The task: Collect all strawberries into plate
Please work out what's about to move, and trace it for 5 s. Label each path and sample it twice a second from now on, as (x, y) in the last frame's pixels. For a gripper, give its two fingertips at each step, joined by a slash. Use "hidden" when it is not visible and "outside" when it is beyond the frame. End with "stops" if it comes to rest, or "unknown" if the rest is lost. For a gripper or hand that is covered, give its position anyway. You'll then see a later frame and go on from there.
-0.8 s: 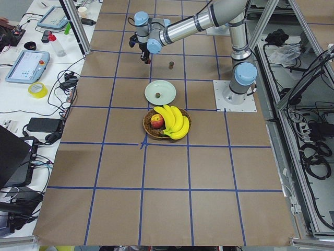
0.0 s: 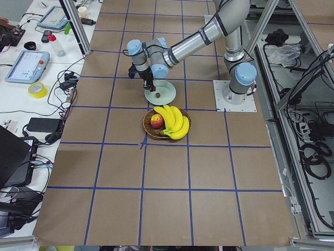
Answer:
red strawberry: (153, 89) (157, 88) (162, 87) (165, 86) stops
dark strawberry with green top: hidden hidden hidden (171, 65) (171, 65) (171, 65) (171, 64) (171, 64) (161, 62) (152, 67) (153, 80)
robot's left gripper: (152, 92)/(153, 88) (155, 93)/(157, 84) (152, 75)/(155, 66) (161, 63)/(163, 54) (168, 67)/(169, 58) (170, 68)/(171, 59) (171, 68)/(171, 60) (171, 67)/(171, 63) (162, 62)/(162, 59) (151, 70)/(152, 67) (153, 86)/(154, 82)

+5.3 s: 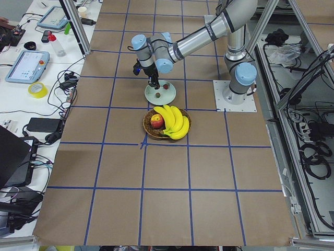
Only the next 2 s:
robot's left gripper: (157, 89)/(158, 86) (154, 90)/(156, 81) (146, 77)/(147, 67) (144, 61)/(145, 51) (149, 51)/(150, 40)

